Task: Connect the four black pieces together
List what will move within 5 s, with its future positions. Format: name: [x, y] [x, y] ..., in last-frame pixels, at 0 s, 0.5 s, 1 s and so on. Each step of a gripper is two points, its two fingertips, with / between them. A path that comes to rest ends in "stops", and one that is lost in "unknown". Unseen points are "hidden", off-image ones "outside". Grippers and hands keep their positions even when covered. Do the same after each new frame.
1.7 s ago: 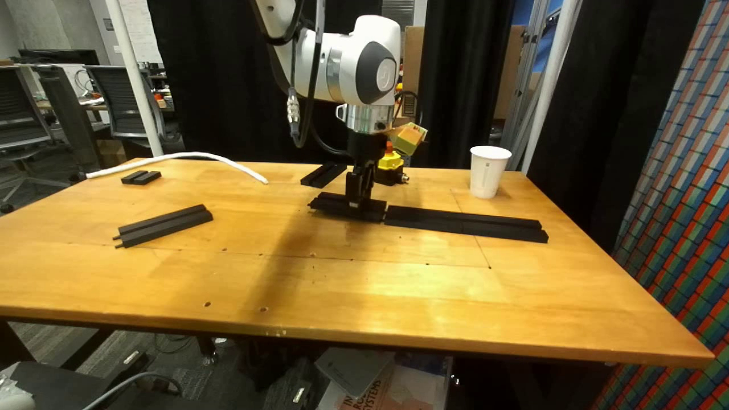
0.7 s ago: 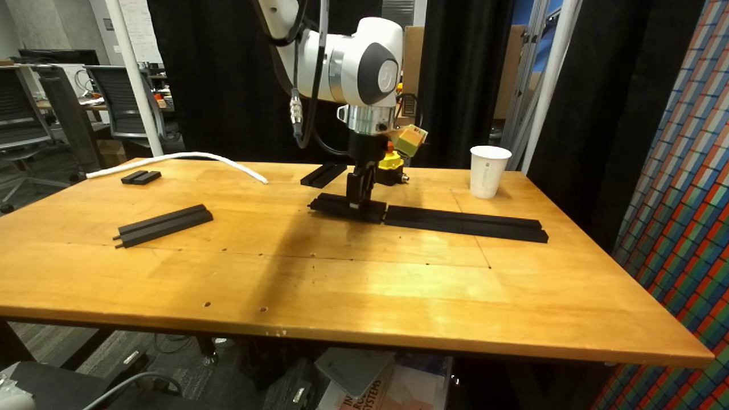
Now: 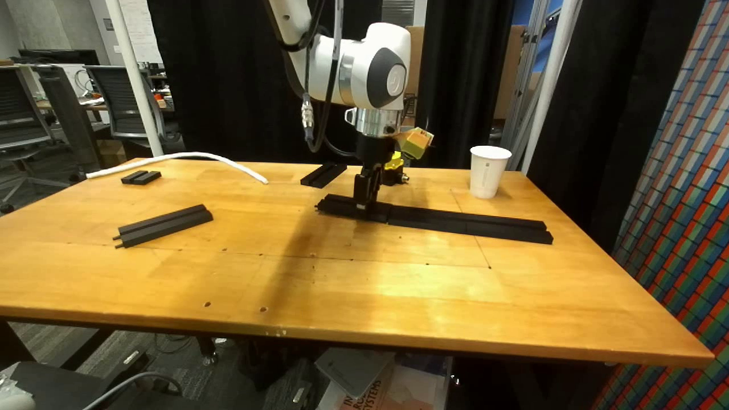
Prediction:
short black track piece: [354, 208] [361, 210] [366, 211] [369, 213] [371, 215] [373, 215] [374, 216] [376, 216] [379, 217] stops
long black track section: [469, 224] [479, 226] [484, 227] [488, 227] [491, 228] [494, 228] [495, 228] [497, 229] [501, 231] stops
gripper: [372, 207]/[364, 219] [380, 208]/[372, 220] [384, 210]/[378, 222] [385, 212]/[381, 224] [389, 213]/[385, 226] [389, 213]/[386, 226] [391, 214]/[387, 227] [392, 214]/[388, 227] [394, 215]/[390, 229] [398, 217]/[393, 235] [398, 217]/[392, 237]

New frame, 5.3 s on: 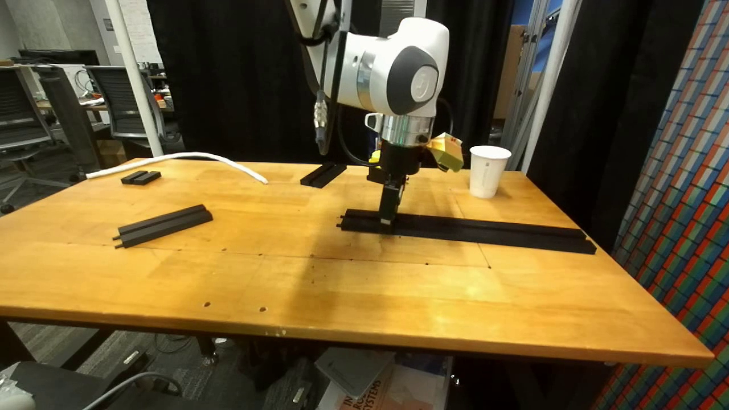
gripper: [393, 213]/[387, 234] [348, 204]/[338, 224] [277, 199]/[263, 220] [220, 195]/[210, 217] [181, 199]/[174, 221] [160, 198]/[155, 220] [158, 202]/[151, 226] [152, 205]/[147, 229] [152, 207]/[151, 230] [155, 206]/[155, 228] [160, 206]/[159, 227]

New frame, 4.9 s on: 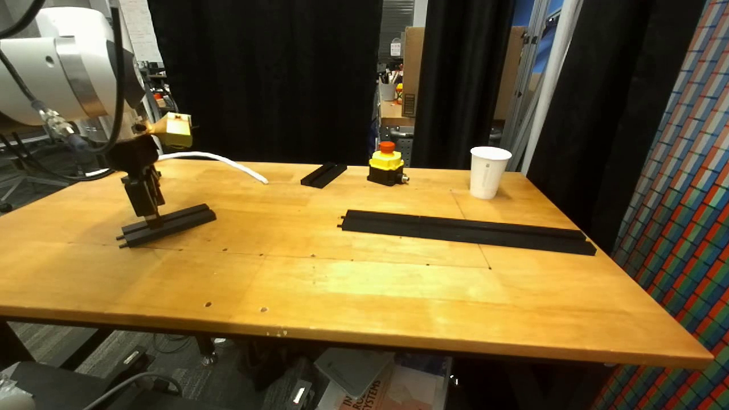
short black track piece: [169, 226] [170, 226] [170, 226] [168, 226] [165, 226] [164, 226] [164, 225] [175, 223] [219, 217] [259, 213] [279, 211]
gripper: [159, 205]/[159, 226] [166, 211]/[166, 232] [170, 213]/[170, 234] [168, 213]/[170, 234] [166, 214]/[169, 234] [158, 214]/[161, 234] [155, 219]/[158, 236] [163, 218]/[165, 233] [214, 212]/[212, 227] [258, 206]/[253, 221] [278, 203]/[268, 217]

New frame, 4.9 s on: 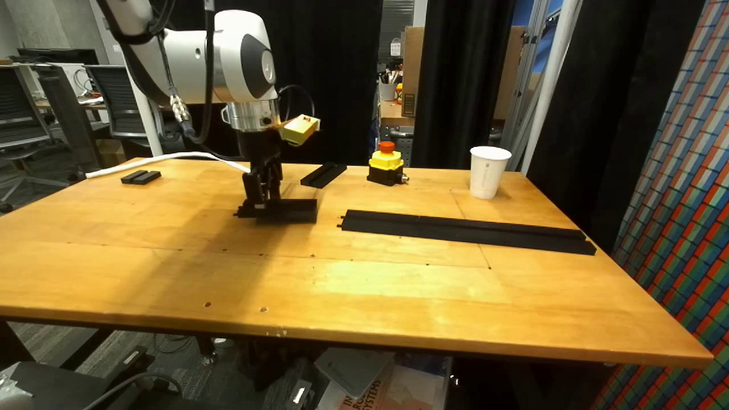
short black track piece: [278, 211] [287, 212] [296, 213] [301, 215] [302, 218] [302, 218] [302, 216] [302, 215] [304, 216] stops
gripper: [276, 204]/[267, 217] [282, 203]/[271, 216] [295, 205]/[283, 218] [301, 207]/[289, 221] [302, 210]/[289, 224] stops

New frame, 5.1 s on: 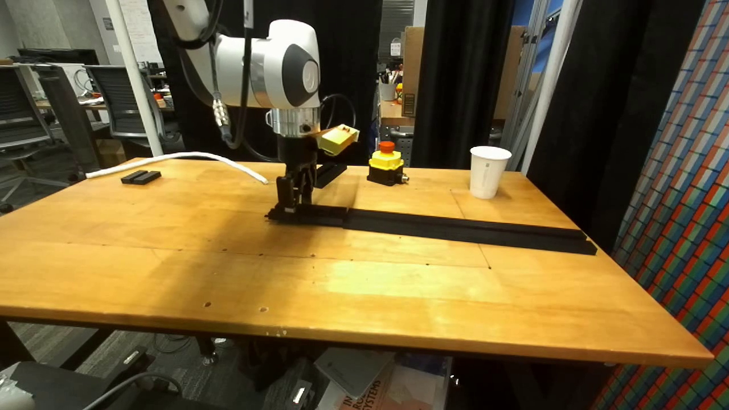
short black track piece: [383, 222] [387, 223] [391, 223] [393, 224] [396, 224] [398, 224] [399, 225] [401, 225] stops
long black track section: [507, 235] [511, 235] [515, 235] [518, 235] [522, 235] [524, 236] [526, 236] [527, 236] [529, 237] stops
short black track piece: [309, 215] [313, 215] [317, 215] [319, 216] [321, 217] [323, 218] [323, 219] [324, 220] stops
gripper: [307, 209]/[296, 222] [313, 208]/[301, 221] [318, 207]/[305, 220] [322, 208]/[309, 220] [323, 210]/[310, 223] [324, 210]/[310, 223] [324, 210]/[310, 224] [325, 211]/[312, 226] [326, 214]/[312, 229] stops

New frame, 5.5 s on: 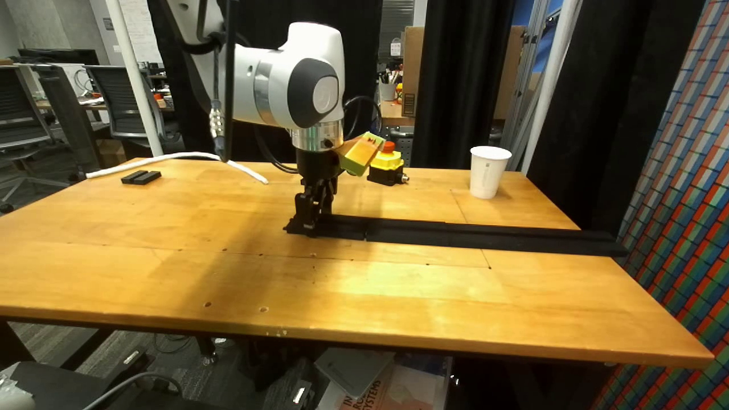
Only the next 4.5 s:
long black track section: [534, 239] [536, 240] [539, 240] [545, 244] stops
gripper: [326, 218]/[314, 236] [327, 219]/[316, 237] [328, 220]/[317, 238] [331, 223]/[320, 241] [332, 224]/[320, 242] [335, 226]/[319, 250] [337, 228]/[319, 252] [330, 212]/[305, 234] [326, 167]/[285, 184] [359, 122]/[300, 132]

